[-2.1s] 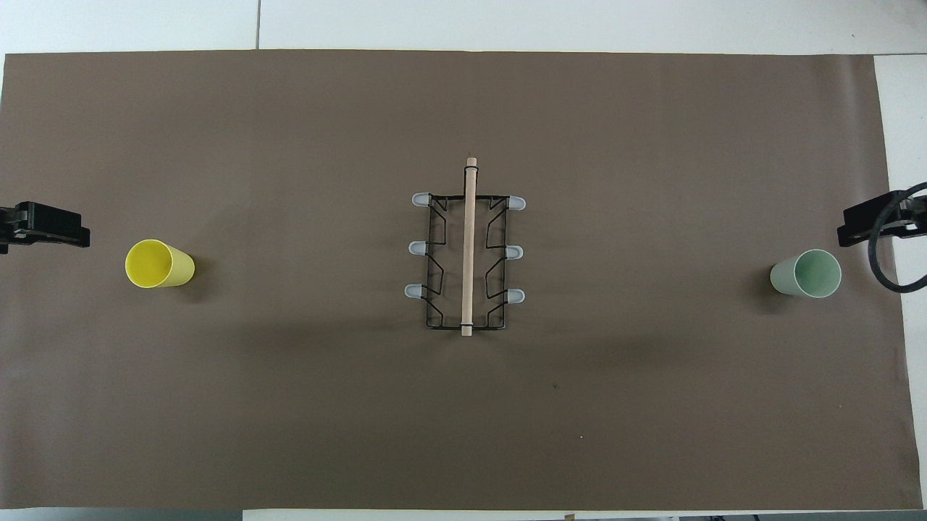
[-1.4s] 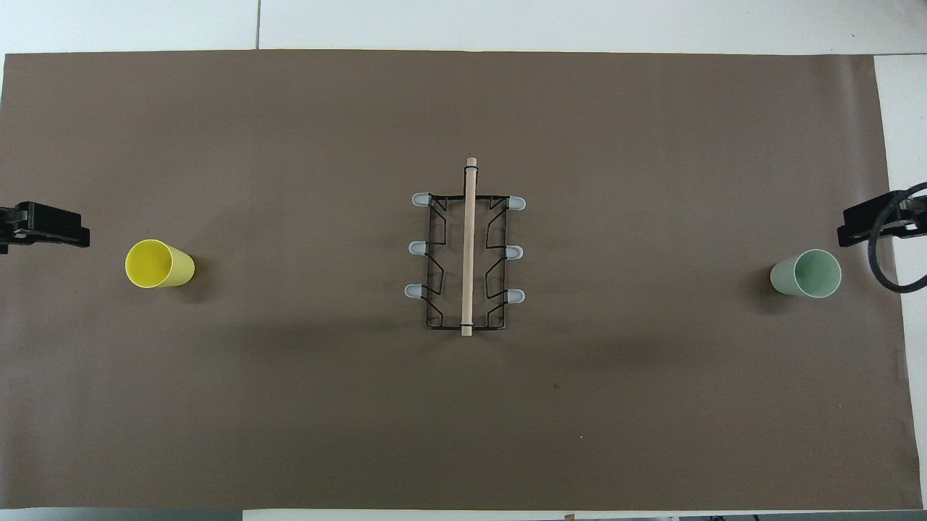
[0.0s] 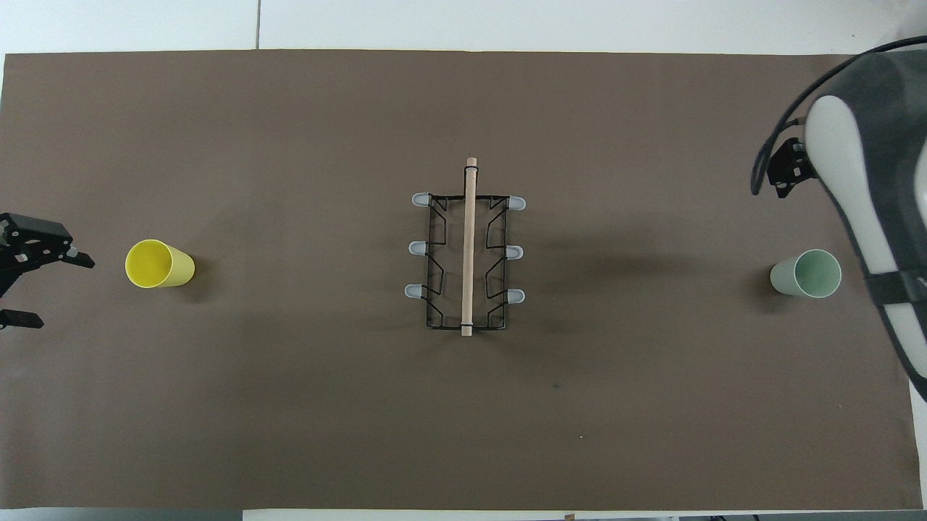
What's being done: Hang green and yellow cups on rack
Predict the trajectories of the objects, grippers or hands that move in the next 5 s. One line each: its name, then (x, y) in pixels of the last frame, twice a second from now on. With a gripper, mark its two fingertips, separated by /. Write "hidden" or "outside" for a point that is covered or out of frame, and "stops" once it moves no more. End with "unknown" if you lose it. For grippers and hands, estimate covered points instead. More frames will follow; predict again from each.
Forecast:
yellow cup: (159, 265) (159, 265) (159, 265) (159, 265) (163, 261) (167, 258) (169, 250) (174, 215) (233, 200) (319, 230) hidden
pale green cup: (807, 274) (807, 274) (807, 274) (807, 274) (810, 271) (813, 269) (817, 270) (820, 268) (838, 262) hidden hidden
robot's left gripper: (83, 262)/(35, 318) (99, 237)/(87, 300) (83, 236)/(90, 289) (120, 249)/(136, 295) (140, 257)/(162, 300) (173, 239)/(196, 282) (182, 239)/(199, 268) (164, 195)/(179, 226) (228, 168)/(231, 206) (323, 206)/(309, 241) (346, 238)/(328, 271)
robot's right gripper: (864, 182)/(787, 191) (790, 172)/(730, 205) (764, 215)/(746, 267) (752, 237)/(756, 288) (763, 237)/(774, 287) (781, 238)/(793, 287) (795, 243)/(806, 292) (821, 247)/(829, 291) (827, 235)/(826, 274) (862, 241)/(836, 277) (856, 230)/(835, 267)

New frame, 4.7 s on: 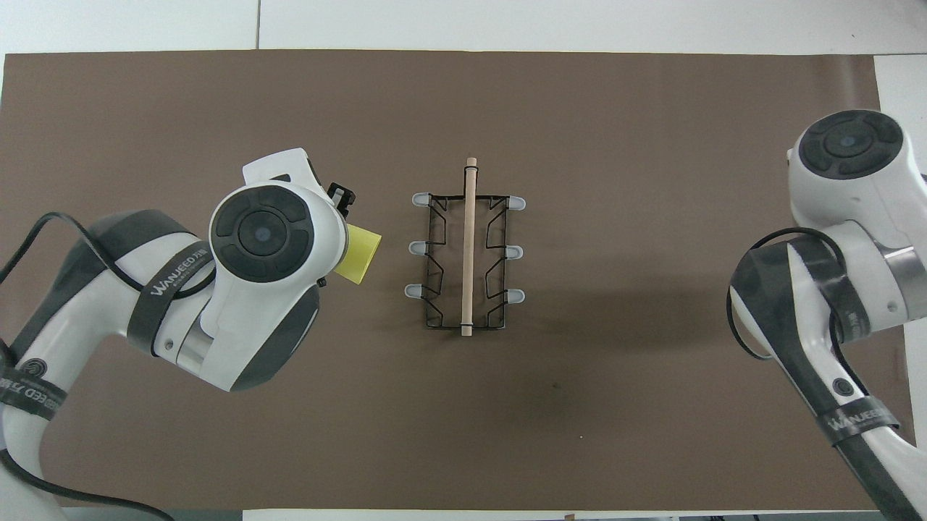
yellow cup: (346, 250) hidden hidden (420, 292) hidden (419, 289) stops
pale green cup: hidden hidden (809, 249) (752, 227) (677, 228) (580, 263) (535, 279) (518, 283) (511, 289) (506, 294) (506, 297)
robot's left gripper: (335, 219)/(319, 253) (361, 251)/(343, 284) (383, 262)/(364, 294) (395, 260)/(376, 292) (403, 252)/(379, 294) (387, 234)/(359, 281) (301, 204)/(249, 242) (191, 207)/(126, 226) (106, 221)/(35, 233) (95, 236)/(23, 246) (90, 239)/(17, 248)
robot's right gripper: (850, 242)/(822, 277) (854, 232)/(832, 267) (796, 253)/(778, 288) (715, 220)/(709, 254) (645, 205)/(639, 244) (563, 238)/(552, 276) (521, 260)/(505, 295) (508, 263)/(490, 297) (499, 269)/(483, 301) (496, 273)/(481, 305) (504, 259)/(481, 307)

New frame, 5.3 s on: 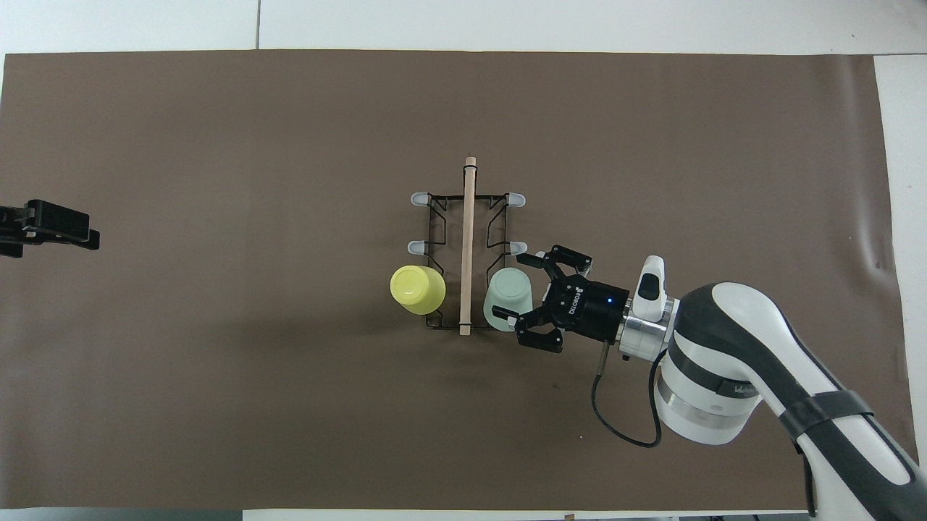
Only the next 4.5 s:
robot's right gripper: (518, 258)/(497, 307) (610, 243)/(600, 300) (721, 229)/(715, 289) (835, 219)/(800, 271) (862, 209)/(795, 244) (894, 225)/(816, 239) (918, 231)/(838, 238) outside/(849, 239) outside/(852, 245) outside/(864, 240)

